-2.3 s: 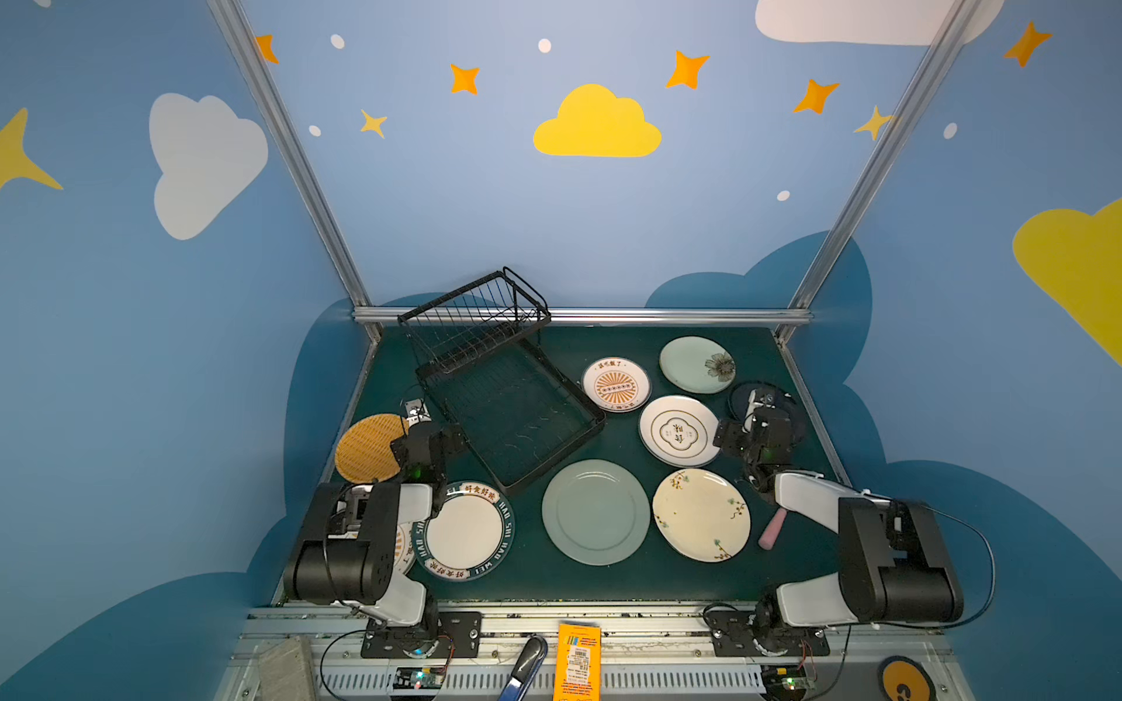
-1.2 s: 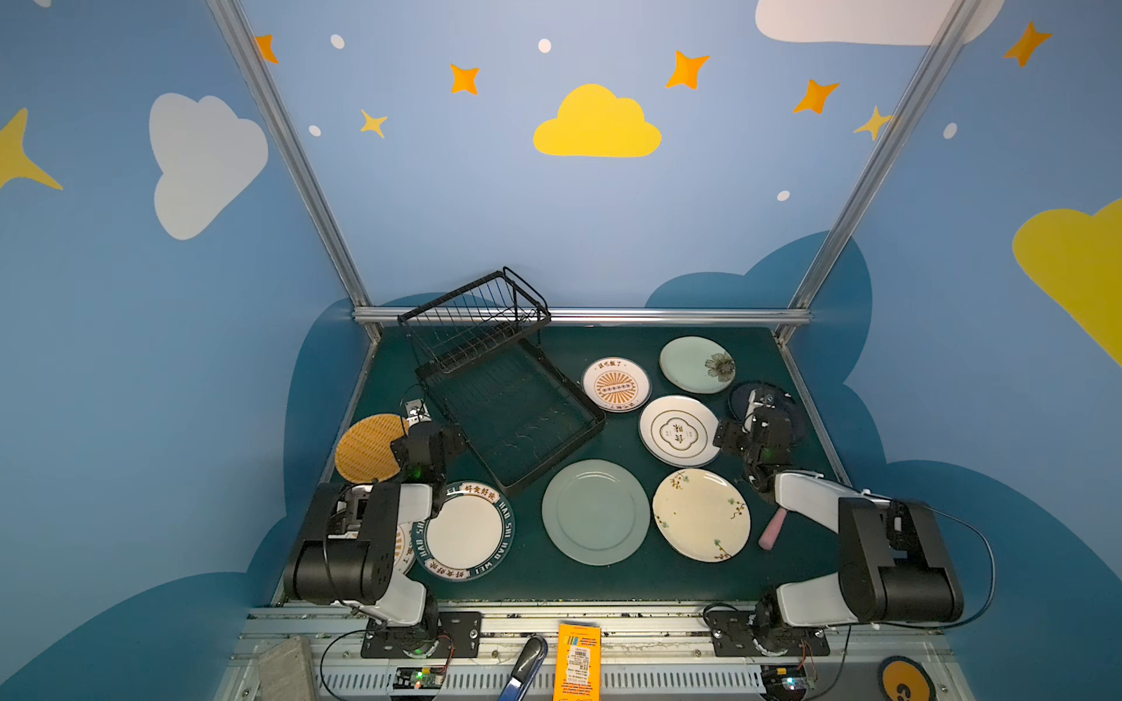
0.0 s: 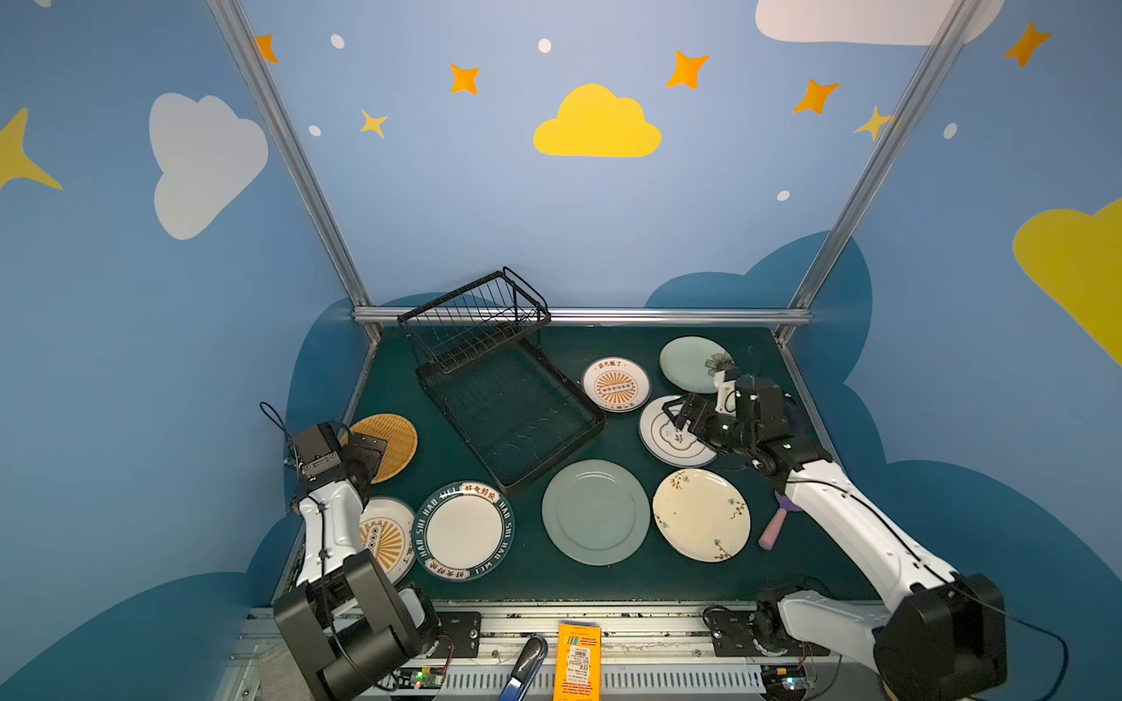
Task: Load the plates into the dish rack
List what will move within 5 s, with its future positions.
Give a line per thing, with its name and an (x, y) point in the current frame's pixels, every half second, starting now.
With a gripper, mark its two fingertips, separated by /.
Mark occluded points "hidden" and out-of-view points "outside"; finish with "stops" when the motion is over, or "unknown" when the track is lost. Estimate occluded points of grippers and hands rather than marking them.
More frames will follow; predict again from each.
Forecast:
round woven bamboo plate: (377, 449) (377, 449) (377, 449) (377, 449) (377, 449) (377, 449) (377, 449) (383, 436) (382, 429) (401, 425) (462, 425)
robot's left gripper: (359, 485)/(378, 443) (350, 470)/(372, 432) (354, 476)/(375, 442) (358, 477)/(377, 444) (342, 471)/(365, 436) (356, 488)/(374, 454) (360, 482)/(374, 453) (366, 463)/(370, 452) (363, 447)/(363, 446) (376, 447)/(376, 446) (429, 446)/(430, 445)
robot's right gripper: (666, 406)/(692, 424) (626, 437)/(650, 449) (621, 437)/(643, 447) (621, 441)/(643, 451) (615, 443)/(635, 455) (615, 443)/(634, 454) (616, 444)/(635, 454) (618, 442)/(636, 451) (623, 436)/(643, 445) (625, 423)/(646, 432) (635, 409)/(659, 417)

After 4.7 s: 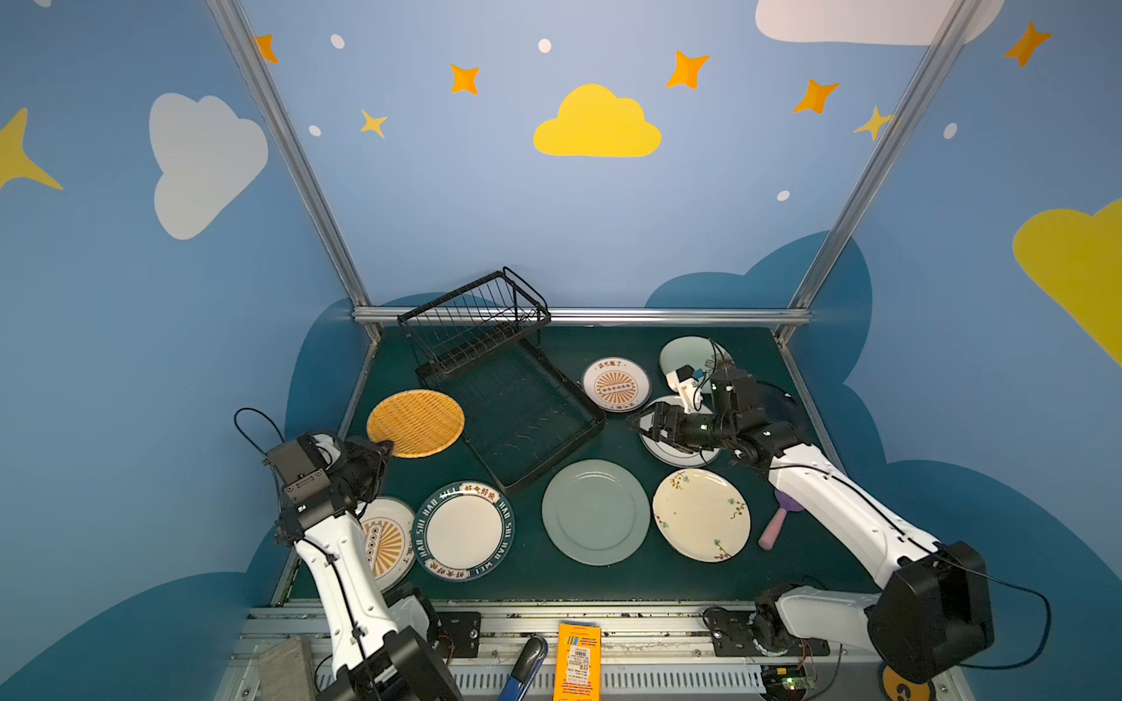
round woven bamboo plate: (415, 422) (493, 427) (558, 429) (568, 422) (568, 417) (579, 390) (590, 316) (572, 267) (538, 260) (522, 261) (518, 265)
robot's left gripper: (391, 444)/(392, 443) (468, 448)/(469, 447) (525, 437)/(525, 437) (532, 431)/(533, 430) (526, 435)/(534, 427) (468, 440)/(502, 431) (439, 462)/(480, 461) (451, 459)/(489, 461) stops
robot's right gripper: (628, 421)/(651, 430) (630, 410)/(652, 416) (604, 411)/(619, 414) (600, 412)/(605, 414) (599, 410)/(599, 410) (617, 381)/(618, 381) (629, 305)/(630, 305) (597, 257)/(598, 257) (560, 251)/(561, 251) (546, 264)/(546, 264) (544, 263)/(545, 263)

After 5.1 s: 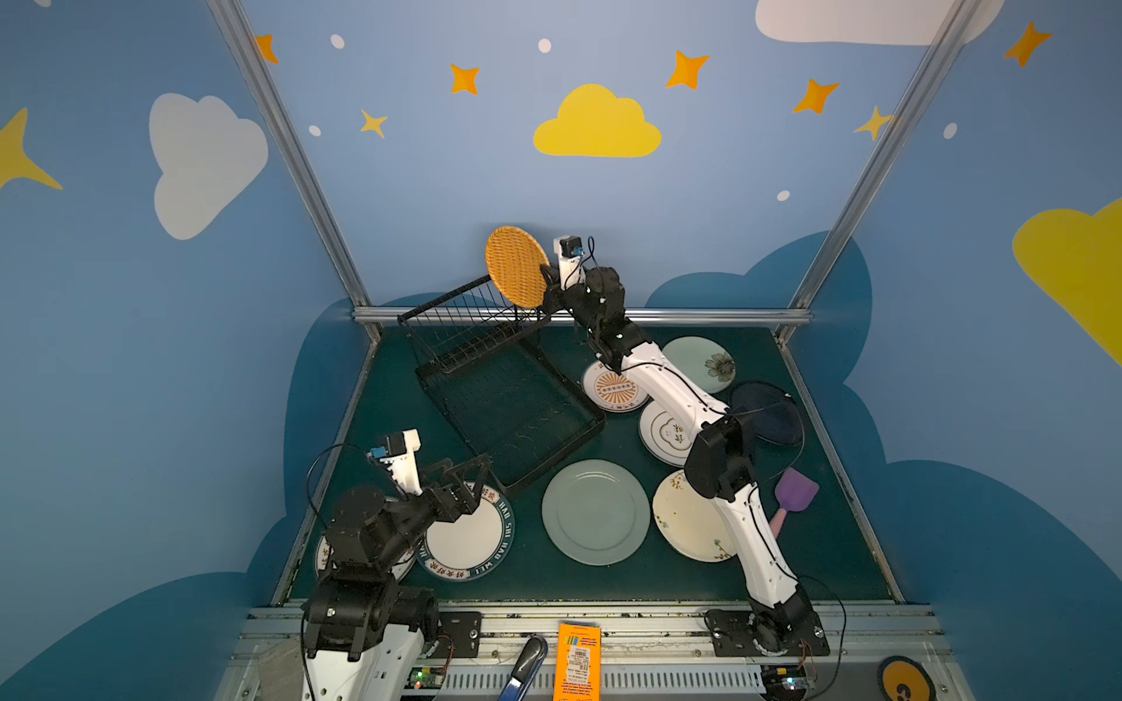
robot's right gripper: (543, 264)/(544, 263) (540, 268)/(540, 268) (535, 272)/(536, 272) (532, 281)/(532, 281) (522, 285)/(530, 282) (512, 292)/(535, 282) (512, 287)/(544, 274) (550, 285)/(587, 270) (618, 324)/(652, 317) (638, 347)/(659, 352) (643, 357)/(657, 366)

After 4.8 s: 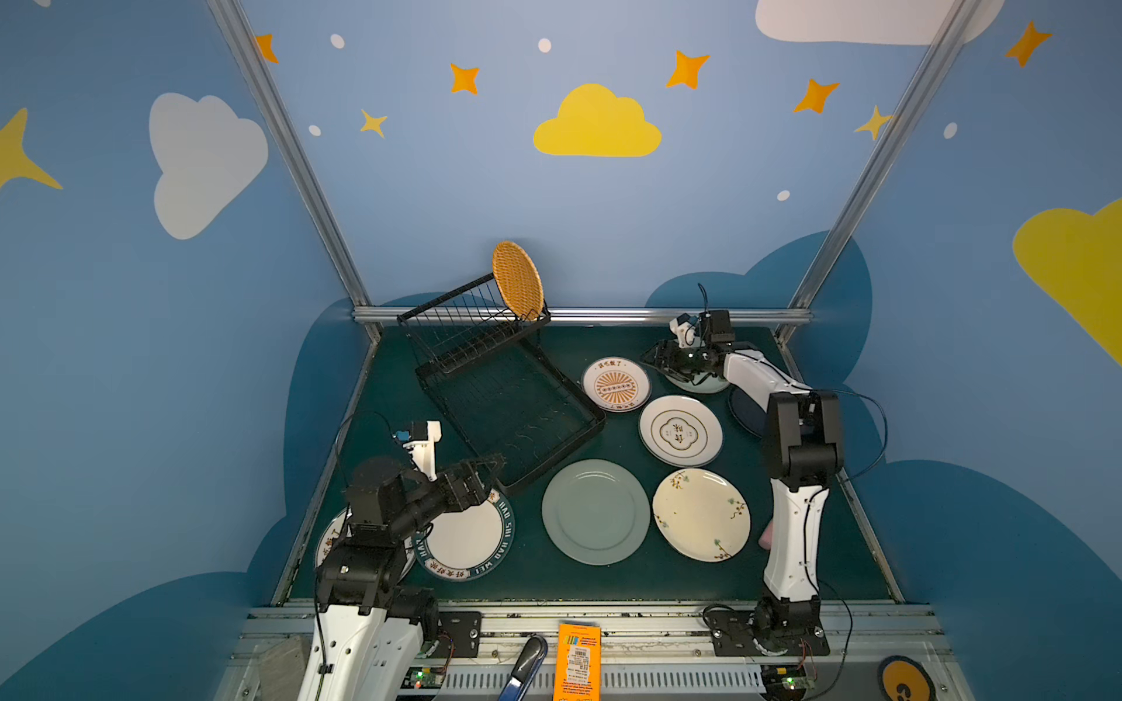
small white plate with orange sunburst: (615, 384) (615, 384) (615, 384) (612, 385) (613, 381) (618, 373) (634, 350) (641, 345) (633, 365) (629, 372) (631, 375)
robot's left gripper: (472, 461)/(505, 462) (473, 462)/(505, 462) (476, 461)/(507, 464) (476, 461)/(507, 464) (475, 461)/(507, 464) (473, 460)/(505, 463) (466, 449)/(500, 448) (552, 399)/(595, 428) (616, 384)/(633, 421) (633, 387)/(640, 409) (643, 391)/(646, 400)
robot's right gripper: (641, 358)/(658, 367) (644, 361)/(657, 370) (639, 368)/(651, 377) (634, 376)/(639, 380) (634, 379)/(635, 379) (642, 369)/(642, 369) (670, 333)/(670, 333) (681, 345)/(681, 345) (668, 364)/(668, 364) stops

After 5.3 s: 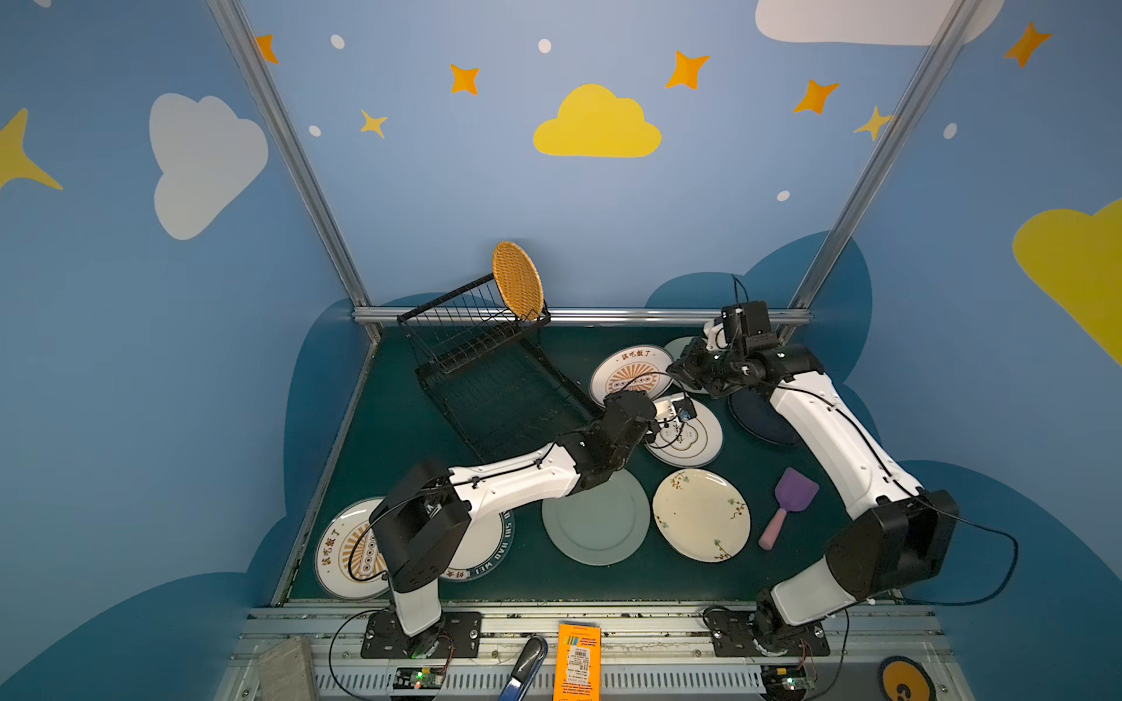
small white plate with orange sunburst: (633, 377) (614, 386) (573, 370) (530, 320) (508, 283) (497, 269) (508, 277) (508, 280) stops
robot's left gripper: (647, 391)/(647, 392) (635, 402)/(636, 403) (581, 391)/(582, 393) (525, 313)/(527, 312) (508, 262)/(510, 261) (482, 239)/(482, 238) (498, 252)/(499, 251) (497, 258)/(498, 257) (501, 267)/(502, 266) stops
robot's right gripper: (667, 369)/(668, 369) (656, 325)/(683, 345) (658, 334)/(684, 349) (643, 383)/(672, 389) (626, 425)/(653, 421) (614, 431)/(639, 424) (610, 435)/(634, 429) (607, 439)/(632, 433) stops

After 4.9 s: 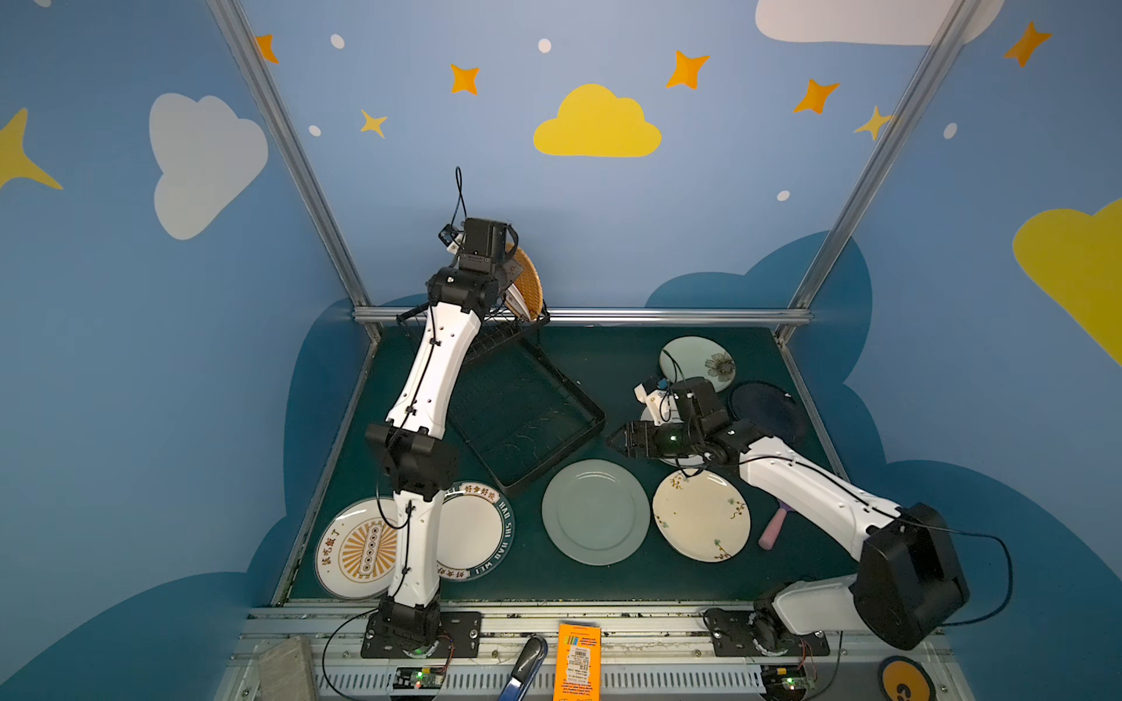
robot's left gripper: (499, 269)/(500, 268) (497, 273)/(498, 272) (497, 272)/(498, 271) (497, 273)/(499, 270) (495, 276)/(502, 270) (494, 276)/(507, 264) (496, 272)/(512, 256) (495, 265)/(515, 242) (508, 259)/(527, 232) (503, 261)/(524, 234) (483, 275)/(511, 245)
robot's right gripper: (608, 441)/(634, 441) (608, 441)/(633, 442) (607, 442)/(633, 443) (607, 443)/(632, 445) (607, 444)/(633, 446) (606, 443)/(632, 445) (606, 444)/(631, 446) (606, 443)/(631, 445) (606, 443)/(631, 445) (611, 446)/(638, 449) (620, 466)/(646, 470)

